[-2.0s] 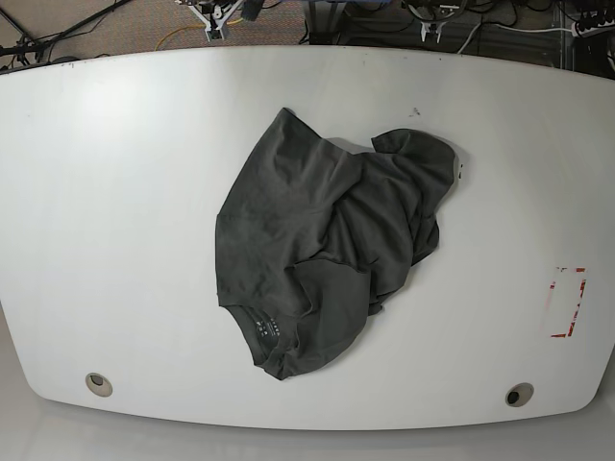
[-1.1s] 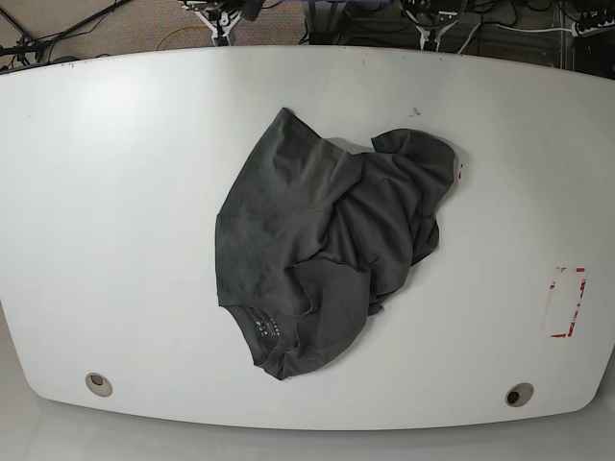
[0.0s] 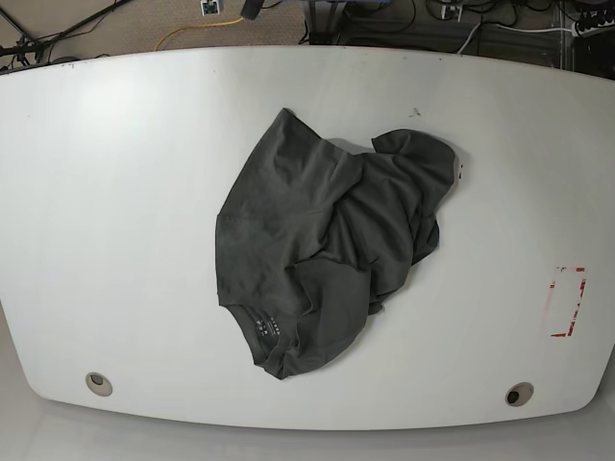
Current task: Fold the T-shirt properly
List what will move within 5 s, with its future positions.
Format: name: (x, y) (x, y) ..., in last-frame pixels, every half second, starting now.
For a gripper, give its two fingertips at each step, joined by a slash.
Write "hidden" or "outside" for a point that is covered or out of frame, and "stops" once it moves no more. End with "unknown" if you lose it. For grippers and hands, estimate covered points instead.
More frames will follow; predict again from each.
robot's left gripper: (459, 3)/outside (477, 6)/(457, 0) (501, 23)/(479, 18) (534, 61)/(510, 60) (537, 81)/(506, 80) (527, 107)/(489, 107) (488, 115)/(451, 108) (472, 113)/(449, 106) (465, 126)/(441, 119) (443, 155)/(421, 150) (412, 155)/(382, 142)
robot's right gripper: outside outside outside/(207, 0) (206, 53)/(194, 55) (217, 131)/(201, 135) (221, 190)/(193, 199) (226, 225)/(202, 227) (237, 234)/(216, 232) (243, 236)/(232, 234) (237, 232)/(235, 232) (234, 231)/(233, 231)

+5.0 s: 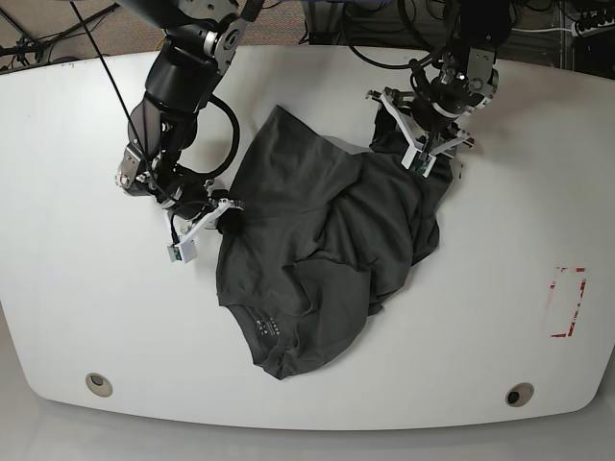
dark grey T-shirt: (328, 236) (322, 230) (323, 213) (348, 244) (375, 293) (393, 371) (382, 395) (341, 325) (353, 266) (367, 218) (366, 193)
robot's left gripper: (412, 155)/(382, 142) (427, 161)/(426, 160) (507, 173)/(505, 173) (567, 234)/(565, 233) (589, 329)/(587, 329) outside outside (572, 344)/(570, 344) (554, 208)/(552, 207) (560, 115)/(559, 114) (573, 84)/(562, 79)
robot's right gripper: (234, 231)/(233, 231) (221, 218)/(220, 218) (183, 229)/(181, 229) (177, 303)/(175, 304) (198, 384)/(196, 386) outside outside (148, 376)/(146, 376) (169, 247)/(167, 248) (167, 166)/(165, 166) (171, 131)/(156, 134)

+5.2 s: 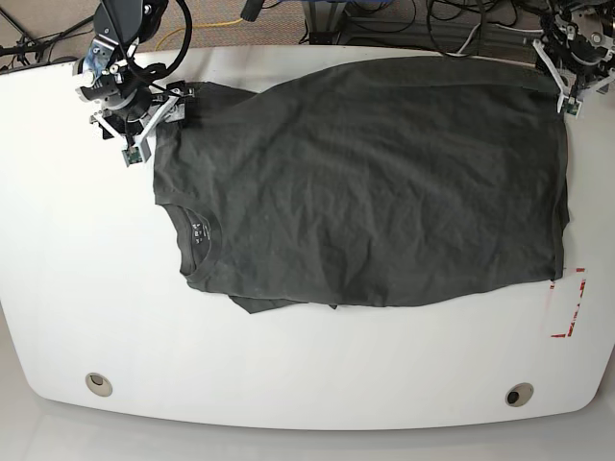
dark grey T-shirt: (365, 184) (365, 184) (365, 184) (365, 184) (365, 184) (365, 184) (365, 184) (365, 184) (364, 202) (365, 262) (378, 398)
robot's left gripper: (580, 99)/(555, 90) (587, 147)/(561, 140) (592, 157)/(566, 150) (580, 164)/(564, 161) (612, 210)/(572, 210) (595, 235)/(561, 243) (577, 242)/(544, 252) (543, 259)/(543, 259) (548, 265)/(547, 265) (587, 338)/(586, 338) outside
robot's right gripper: (181, 133)/(144, 139) (180, 210)/(140, 213) (198, 294)/(166, 288) (212, 301)/(184, 293) (220, 290)/(211, 288) (219, 287)/(216, 286) (219, 288)/(216, 287) (212, 292)/(209, 292) (195, 281)/(191, 281) (169, 360)/(165, 360) outside

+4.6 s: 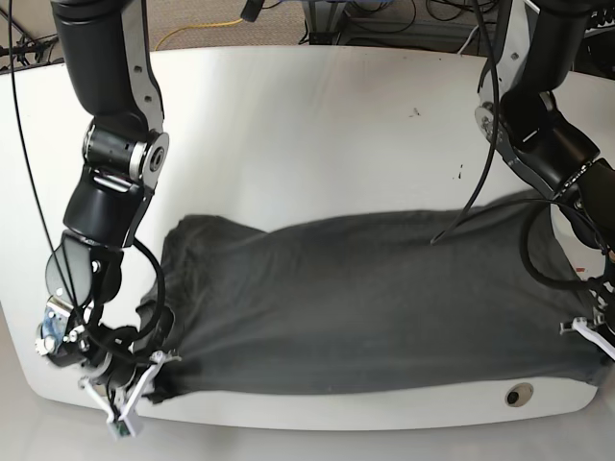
dark grey T-shirt: (375, 303) (380, 432) (351, 315) (338, 227) (338, 204) (340, 192) (340, 191) (340, 190) (340, 189) (346, 177) (349, 171)
robot's left gripper: (608, 362)/(607, 362) outside (601, 345)/(600, 344) (560, 207)/(559, 206) (551, 160)/(550, 160) (581, 142)/(555, 133) (599, 175)/(574, 168) (558, 163)/(535, 158) (567, 160)/(545, 155) (579, 158)/(557, 152) (590, 191)/(566, 184)
robot's right gripper: (162, 388)/(159, 388) outside (117, 327)/(112, 327) (159, 188)/(155, 189) (170, 146)/(166, 147) (172, 111)/(147, 117) (170, 105)/(147, 114) (167, 106)/(145, 116) (173, 96)/(148, 101) (132, 81)/(107, 87) (151, 120)/(125, 125)

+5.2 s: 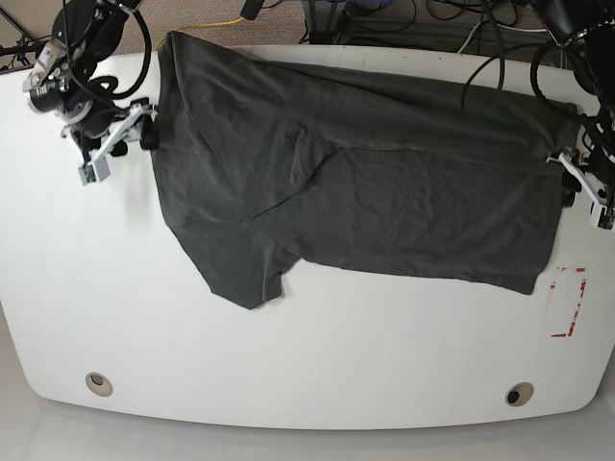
dark grey T-shirt: (350, 171) (350, 171) (350, 171) (350, 171) (350, 171) (349, 172) (347, 184) (344, 199) (346, 179) (346, 161) (340, 157)
robot's left gripper: (596, 216)/(572, 209) (585, 240)/(562, 236) (583, 243)/(560, 237) (586, 261)/(550, 264) (571, 267)/(540, 275) (532, 277)/(506, 280) (529, 288)/(528, 288) (547, 277)/(545, 277) (550, 233)/(549, 233) (546, 193)/(546, 192) (561, 191)/(533, 180)
robot's right gripper: (153, 148)/(126, 152) (146, 213)/(122, 212) (198, 251)/(176, 249) (222, 254)/(210, 253) (217, 254)/(215, 254) (215, 254)/(214, 254) (207, 285)/(206, 285) (177, 296)/(176, 296) (167, 224)/(165, 225) (177, 172)/(175, 173) (174, 167)/(143, 176)

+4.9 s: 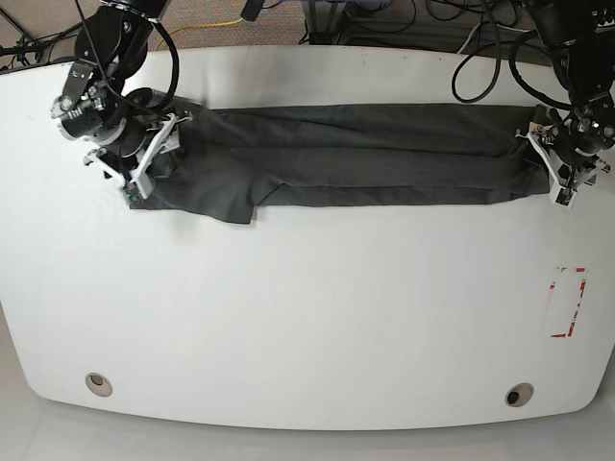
dark grey T-shirt: (340, 157) (340, 157) (340, 155) (337, 155) (343, 156) (343, 156) (344, 154) (346, 152) (348, 149) stops
robot's left gripper: (557, 188)/(529, 177) (553, 207)/(523, 196) (551, 178)/(523, 169) (583, 188)/(554, 183) (563, 186)/(536, 183) (560, 187)/(533, 184) (543, 194)/(535, 194) (554, 195)/(548, 194) (579, 164)/(552, 161) (579, 147)/(549, 148) (575, 153)/(548, 155)
robot's right gripper: (183, 158)/(153, 169) (196, 193)/(167, 199) (192, 169)/(166, 172) (185, 168)/(160, 170) (200, 169)/(175, 171) (201, 169)/(176, 171) (202, 169)/(177, 172) (202, 169)/(177, 172) (203, 169)/(178, 172) (206, 169)/(181, 171) (207, 167)/(182, 169)

